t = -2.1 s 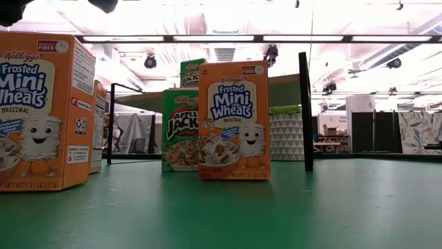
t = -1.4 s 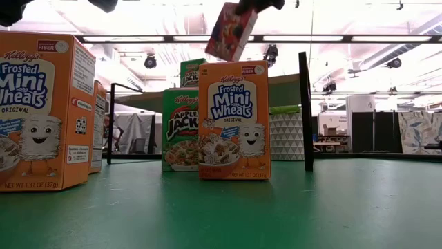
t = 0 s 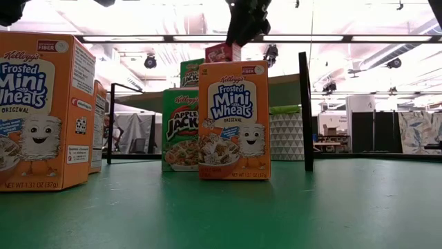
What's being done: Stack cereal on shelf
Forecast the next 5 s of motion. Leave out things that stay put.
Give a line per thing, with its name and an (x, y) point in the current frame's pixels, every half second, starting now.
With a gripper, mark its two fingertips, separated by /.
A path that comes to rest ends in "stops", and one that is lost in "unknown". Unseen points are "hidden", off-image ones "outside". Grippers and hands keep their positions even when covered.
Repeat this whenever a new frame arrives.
right black gripper: (228, 46)/(236, 48) (228, 35)/(236, 40) (229, 24)/(236, 32) (235, 26)/(242, 34) (238, 49)/(244, 53) (227, 66)/(230, 68) (219, 67)/(222, 69) (219, 67)/(222, 69) (225, 66)/(228, 68) (229, 66)/(232, 68) (232, 66)/(235, 68)

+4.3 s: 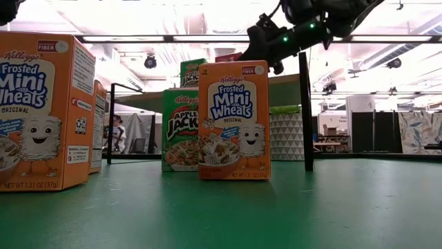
right black gripper: (231, 66)/(234, 68) (231, 66)/(234, 68) (234, 54)/(239, 58) (238, 33)/(246, 41) (227, 9)/(232, 15) (218, 65)/(222, 66) (216, 73)/(220, 74) (220, 76)/(224, 78) (225, 76)/(230, 77) (221, 54)/(225, 56) (216, 35)/(220, 38)

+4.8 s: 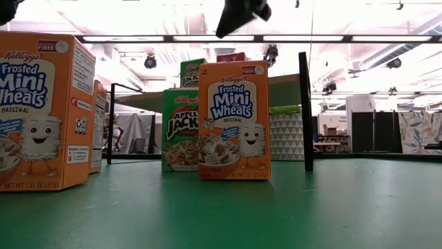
orange Mini Wheats cereal box: (234, 120) (234, 120) (234, 120) (234, 120) (234, 120) (234, 120) (238, 116) (237, 113) (232, 65) (232, 13) (248, 31)
right black gripper: (216, 35)/(220, 38) outside outside (239, 43)/(241, 42) (234, 68)/(242, 73) (235, 81)/(242, 83) (235, 77)/(242, 79) (235, 73)/(242, 76) (231, 25)/(239, 29) outside outside

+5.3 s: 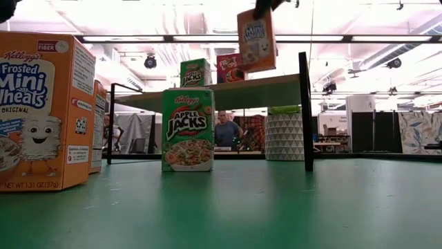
orange Mini Wheats cereal box: (257, 40) (269, 52) (278, 62) (271, 61) (274, 62) stops
right black gripper: (256, 19)/(262, 20) (270, 33)/(276, 34) (279, 50)/(284, 51) (272, 51)/(277, 51) (274, 51)/(279, 52) (273, 49)/(281, 51) (271, 29)/(279, 30) (273, 19)/(277, 19) (281, 37)/(285, 38) (285, 46)/(288, 47) (285, 48)/(288, 48)

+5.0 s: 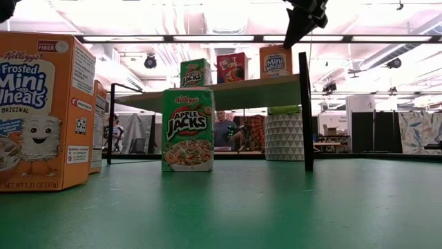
left black gripper: (1, 23)/(99, 0) (1, 23)/(99, 0) (2, 23)/(102, 7) (10, 17)/(111, 16) (62, 12)/(125, 19) (125, 20)/(131, 21) (126, 21)/(131, 22) (125, 24)/(131, 24) stops
right black gripper: (285, 48)/(288, 48) (274, 22)/(277, 25) (257, 10)/(260, 14) (244, 8)/(247, 12) outside (306, 23)/(382, 25) (263, 59)/(267, 60) (261, 67)/(264, 68) (264, 73)/(267, 74) (268, 74)/(271, 75) (269, 67)/(272, 69)

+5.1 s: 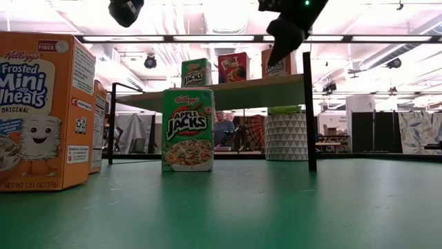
left black gripper: (124, 26)/(129, 26) (124, 27)/(129, 27) (124, 27)/(129, 27) (124, 27)/(129, 27) (119, 32)/(124, 32) (115, 37)/(121, 38) (112, 36)/(118, 36) (108, 34)/(115, 34) (87, 42)/(94, 42) (61, 53)/(69, 53) (45, 59)/(54, 59)
right black gripper: (267, 65)/(271, 66) (274, 65)/(278, 66) (282, 67)/(285, 68) (280, 68)/(284, 69) (267, 39)/(270, 41) (261, 17)/(264, 21) outside outside outside outside outside

